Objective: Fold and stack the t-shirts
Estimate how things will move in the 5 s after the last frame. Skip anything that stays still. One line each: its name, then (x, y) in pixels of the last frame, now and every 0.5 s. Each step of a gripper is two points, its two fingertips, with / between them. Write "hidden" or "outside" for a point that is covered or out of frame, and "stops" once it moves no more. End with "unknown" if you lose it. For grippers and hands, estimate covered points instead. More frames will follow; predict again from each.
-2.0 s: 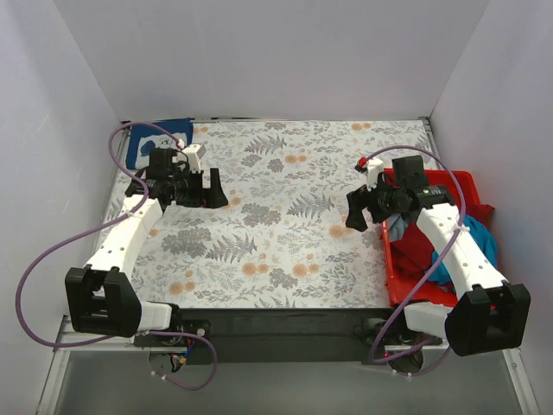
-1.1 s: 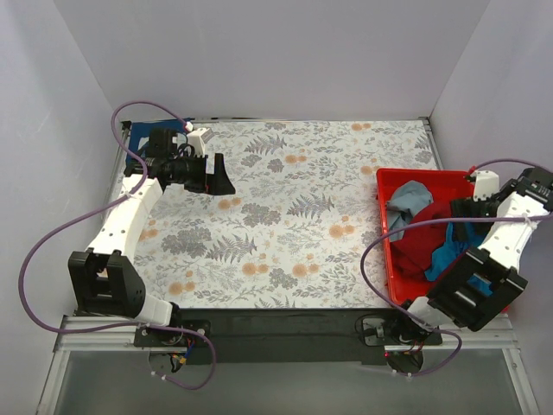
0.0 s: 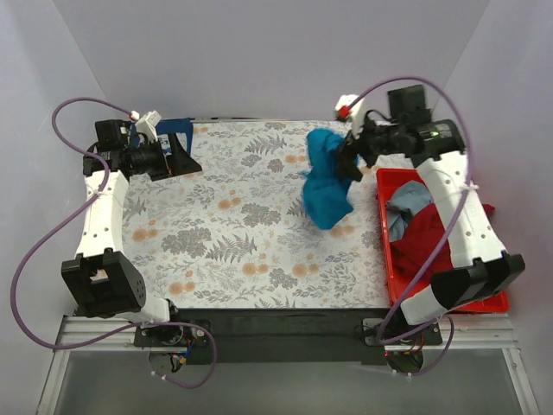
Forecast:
teal t-shirt: (327, 180) (276, 218) (276, 218) (276, 218) (276, 218) (276, 218) (275, 217) (263, 171) (242, 189) (249, 184) (262, 192)
robot's left gripper: (183, 172)/(203, 167) (208, 203)/(224, 210) (245, 238)/(259, 248) (258, 252)/(264, 254) (231, 225)/(235, 225) (252, 246)/(272, 250) (253, 241)/(255, 241) (147, 160)/(149, 161) (145, 183)/(147, 184) (141, 160)/(146, 160) (220, 193)/(226, 199)
robot's right gripper: (336, 170)/(349, 143) (329, 213)/(343, 198) (311, 209)/(323, 199) (311, 206)/(311, 206) (316, 192)/(323, 183) (305, 210)/(314, 196) (315, 198)/(315, 198) (354, 139)/(354, 139) (359, 164)/(359, 164) (338, 169)/(338, 169) (330, 178)/(330, 178)

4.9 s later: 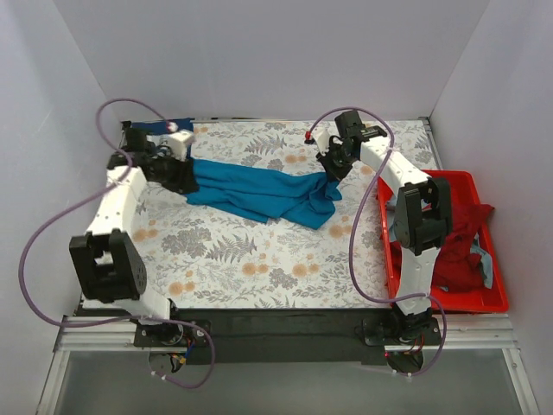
teal t-shirt: (264, 192) (258, 192) (257, 192) (257, 192) (258, 196) (255, 215) (250, 216) (250, 218) (250, 218) (262, 189) (250, 156)
robot's left gripper: (192, 185)/(199, 189) (246, 221)/(253, 227) (257, 221)/(264, 227) (261, 216)/(268, 223) (234, 236)/(235, 237) (209, 262)/(210, 264) (193, 251)/(194, 252) (193, 247)/(193, 249) (195, 243)/(196, 244) (170, 157)/(171, 158) (109, 107)/(112, 107)
robot's right gripper: (329, 180)/(329, 180) (332, 177)/(332, 177) (333, 177)/(333, 177) (334, 177)/(334, 177) (339, 190)/(339, 190) (335, 212)/(339, 202) (351, 204)/(355, 199) (335, 215)/(340, 210) (332, 219)/(332, 219) (355, 139)/(355, 139) (399, 100)/(399, 100)

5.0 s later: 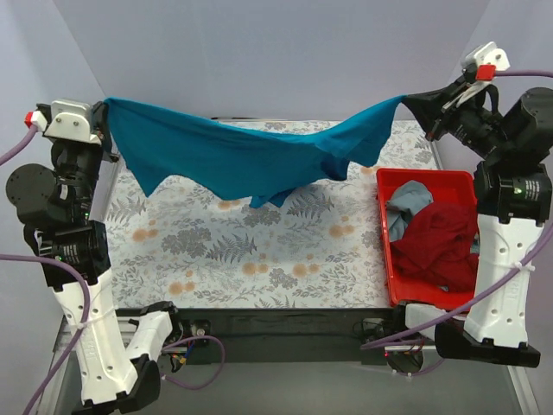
teal t-shirt: (249, 154) (246, 165) (262, 147) (267, 156) (269, 153) (267, 70) (261, 109) (268, 168) (265, 188) (264, 202) (264, 203)
robot's left gripper: (101, 100)/(105, 101) (101, 79)/(105, 79) (103, 86)/(106, 87) (81, 72)/(85, 73) (128, 73)/(130, 74) outside (150, 116)/(152, 116) (182, 218)/(183, 219) (170, 236)/(171, 237) (160, 242)/(161, 245) (169, 214)/(174, 223)
robot's right gripper: (404, 94)/(404, 94) (408, 67)/(408, 67) (420, 64)/(420, 64) (450, 50)/(450, 50) (416, 46)/(416, 46) outside (386, 102)/(386, 102) (360, 201)/(360, 201) (354, 236)/(354, 236) (343, 277)/(343, 268) (331, 231)/(334, 223)

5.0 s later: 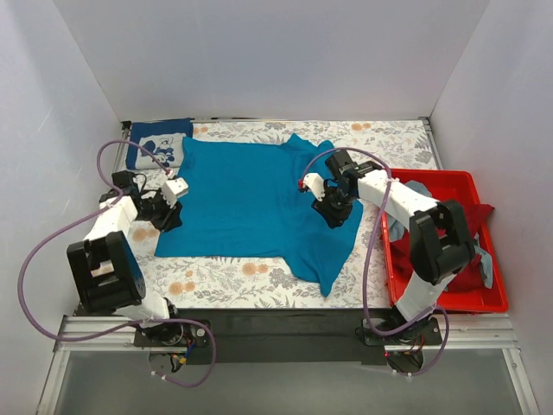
teal t-shirt: (264, 203) (259, 211) (259, 217) (261, 225) (264, 240) stops
robot's left gripper: (177, 217)/(182, 224) (171, 242)/(173, 244) (169, 231)/(172, 233) (169, 241)/(172, 242) (167, 269)/(169, 271) (167, 198)/(174, 201) (166, 179)/(177, 180) (165, 179)/(176, 179) (165, 179)/(176, 180) (166, 177)/(178, 180) (180, 178)/(188, 186)
robot's right gripper: (331, 227)/(334, 220) (345, 246)/(346, 243) (335, 231)/(336, 229) (344, 234)/(345, 232) (352, 261)/(352, 260) (335, 176)/(339, 172) (329, 169)/(338, 165) (326, 173)/(334, 169) (320, 174)/(328, 170) (324, 173)/(326, 172) (327, 172)/(327, 172)

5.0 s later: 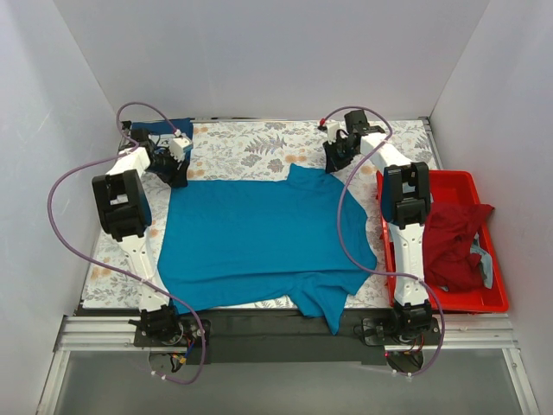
robot's left gripper: (180, 177)/(188, 185) (182, 180)/(185, 183) (183, 176)/(184, 177) (178, 170)/(179, 171) (177, 194)/(178, 195) (175, 211)/(176, 213) (177, 220)/(178, 222) (176, 218)/(177, 220) (174, 220)/(177, 227) (181, 201)/(186, 206) (180, 202)/(183, 202)
robot's right gripper: (327, 171)/(327, 171) (333, 164)/(333, 164) (335, 154)/(335, 154) (340, 148)/(340, 148) (345, 175)/(345, 175) (346, 202)/(346, 202) (348, 210)/(348, 210) (348, 206)/(348, 206) (343, 221)/(348, 217) (340, 198)/(343, 195) (332, 199)/(336, 197)

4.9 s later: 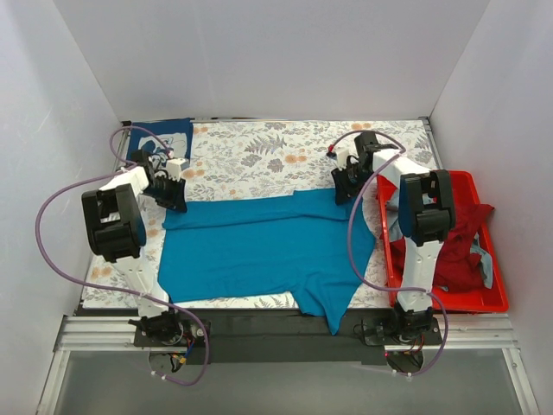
teal t-shirt: (268, 251) (258, 236) stops
robot's left gripper: (182, 209)/(186, 210) (184, 180)/(190, 182) (267, 163)/(274, 166) (277, 178)/(284, 181) (281, 180)/(289, 182) (285, 179)/(288, 180) (287, 182)/(288, 183) (284, 193)/(285, 193) (280, 219)/(281, 219) (280, 212)/(281, 212) (278, 206)/(279, 207)
robot's right gripper: (336, 203)/(339, 201) (328, 180)/(334, 177) (328, 174)/(335, 172) (329, 185)/(336, 184) (328, 187)/(333, 186) (328, 186)/(329, 186) (328, 182)/(328, 182) (328, 206)/(328, 206) stops

